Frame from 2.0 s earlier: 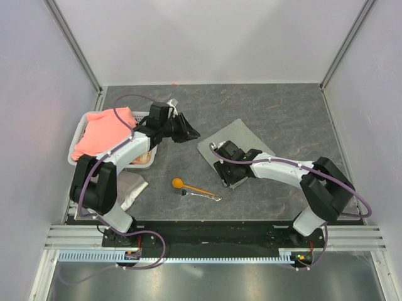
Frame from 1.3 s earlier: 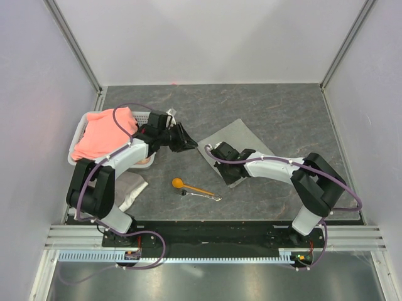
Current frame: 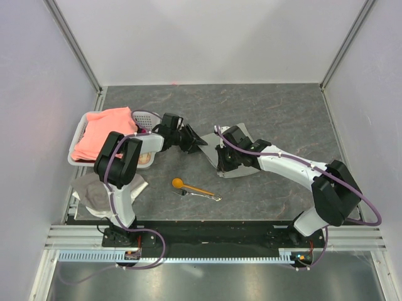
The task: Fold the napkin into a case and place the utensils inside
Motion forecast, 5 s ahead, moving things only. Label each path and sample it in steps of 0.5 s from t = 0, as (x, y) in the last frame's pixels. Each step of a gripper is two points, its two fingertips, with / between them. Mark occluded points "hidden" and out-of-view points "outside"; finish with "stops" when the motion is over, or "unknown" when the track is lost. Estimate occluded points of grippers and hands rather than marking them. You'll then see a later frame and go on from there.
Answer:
grey napkin: (231, 152) (231, 152) (229, 152) (222, 155) (217, 158) (219, 156) (221, 152) (222, 148) (222, 144) (224, 144) (225, 143)
robot's left gripper: (203, 148)/(206, 144) (199, 153)/(205, 147) (203, 149)/(205, 146) (191, 150)/(191, 150) (196, 141)/(196, 141) (210, 143)/(210, 143) (213, 140)/(213, 140) (212, 134)/(213, 134) (213, 130)/(214, 130) (214, 131)/(216, 131) (217, 131)/(228, 130)
robot's right gripper: (218, 169)/(218, 169) (218, 171)/(218, 171) (217, 170)/(217, 170) (210, 179)/(210, 179) (209, 177)/(209, 177) (221, 178)/(221, 178) (223, 173)/(223, 173) (222, 170)/(231, 170) (225, 168)/(233, 168) (223, 157)/(232, 157) (228, 158)/(228, 158)

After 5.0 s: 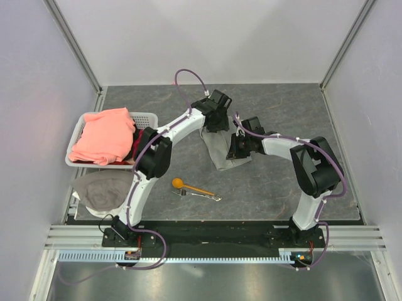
grey napkin: (225, 143) (224, 142) (225, 153) (225, 154) (225, 154) (226, 153) stops
robot's left gripper: (217, 131)/(227, 130) (209, 120)/(219, 118) (201, 128)/(208, 126) (202, 129)/(206, 128) (204, 131)/(206, 131) (208, 132)/(211, 132) (212, 133)/(215, 132) (213, 134)/(216, 133) (213, 134)/(216, 134) (214, 134)/(216, 134) (215, 130)/(218, 129)
robot's right gripper: (228, 158)/(228, 158) (226, 157)/(226, 157) (223, 164)/(228, 165) (212, 135)/(219, 135) (212, 132)/(216, 132) (217, 130)/(217, 130) (219, 131)/(225, 132) (225, 161)/(229, 161) (227, 168)/(229, 168) (229, 170)/(229, 170) (229, 171)/(234, 171)

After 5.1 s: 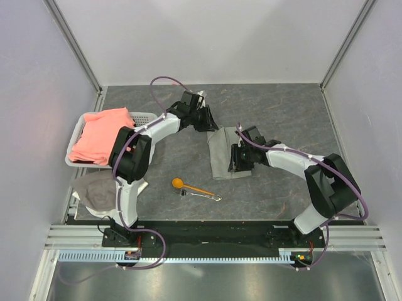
robot's left gripper: (215, 130)/(218, 129) (216, 152)/(217, 152) (219, 168)/(219, 168) (217, 173)/(217, 173) (221, 169)/(221, 169) (217, 174)/(218, 174) (230, 182)/(239, 184) (249, 176)/(258, 178) (246, 176)/(254, 179) (249, 176)/(249, 176) (246, 176)/(246, 176)
robot's right gripper: (229, 169)/(235, 170) (220, 131)/(222, 131) (219, 131)/(219, 131) (223, 131)/(223, 131) (225, 128)/(228, 128) (224, 130)/(230, 131) (247, 142)/(263, 149) (277, 153)/(292, 167) (277, 156)/(292, 169) (268, 155)/(282, 166) (250, 154)/(263, 163)

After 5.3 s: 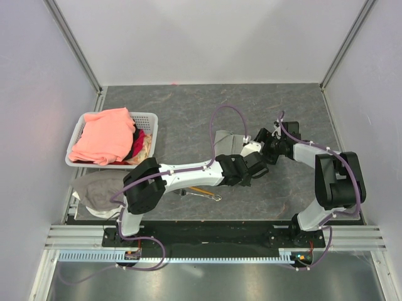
grey napkin: (232, 157) (233, 160) (234, 162) stops
robot's left gripper: (244, 178)/(244, 178) (245, 175)/(245, 175) (244, 175)/(244, 175) (246, 178)/(246, 178) (234, 158)/(236, 158) (233, 149)/(233, 149) (237, 147)/(237, 147) (236, 148)/(236, 148) (233, 150)/(233, 150) (227, 158)/(227, 158) (228, 157)/(228, 157)
robot's right gripper: (245, 151)/(257, 159) (244, 151)/(253, 158) (244, 150)/(252, 155) (248, 148)/(249, 148) (249, 147)/(249, 147) (249, 146)/(249, 146) (241, 144)/(241, 144) (235, 143)/(235, 143) (236, 143)/(236, 143) (233, 144)/(233, 144) (228, 147)/(228, 147)

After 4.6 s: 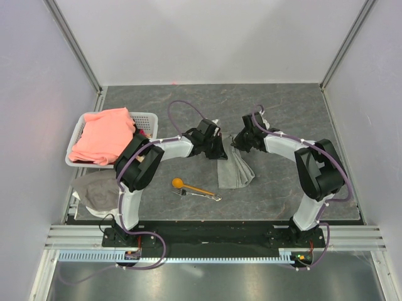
grey napkin: (234, 165) (235, 164) (233, 163) (233, 163) (232, 162) (231, 161) (225, 158) (224, 157) stops
robot's left gripper: (227, 158)/(227, 158) (228, 157)/(228, 157) (223, 159)/(223, 159) (217, 156)/(217, 156) (219, 156)/(219, 156) (211, 156)/(211, 156) (200, 141)/(200, 141) (197, 139)/(197, 139) stops
robot's right gripper: (233, 145)/(233, 145) (229, 147)/(229, 147) (228, 147)/(228, 147) (227, 146)/(227, 146) (220, 146)/(220, 146) (217, 146)/(221, 148) (209, 140)/(215, 141) (204, 148)/(212, 146) (206, 139)/(218, 137) (202, 139)/(210, 139) (204, 141)/(214, 142)

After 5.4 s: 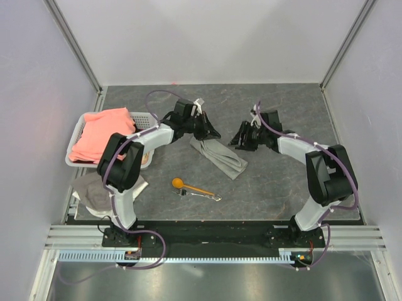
robot's left gripper: (219, 136)/(219, 136) (209, 142)/(209, 142) (208, 137)/(210, 136) (204, 133)/(209, 130) (192, 143)/(194, 142) (189, 155)/(191, 154) (190, 156)/(191, 155) (197, 156)/(201, 155) (209, 143)/(210, 142) (206, 144)/(209, 144) (207, 146)/(211, 145)
robot's right gripper: (229, 145)/(235, 147) (232, 167)/(235, 169) (233, 168)/(237, 169) (233, 171)/(237, 172) (214, 144)/(224, 143) (198, 143)/(207, 140) (201, 143)/(206, 141) (209, 140)/(209, 140) (215, 137)/(215, 137) stops

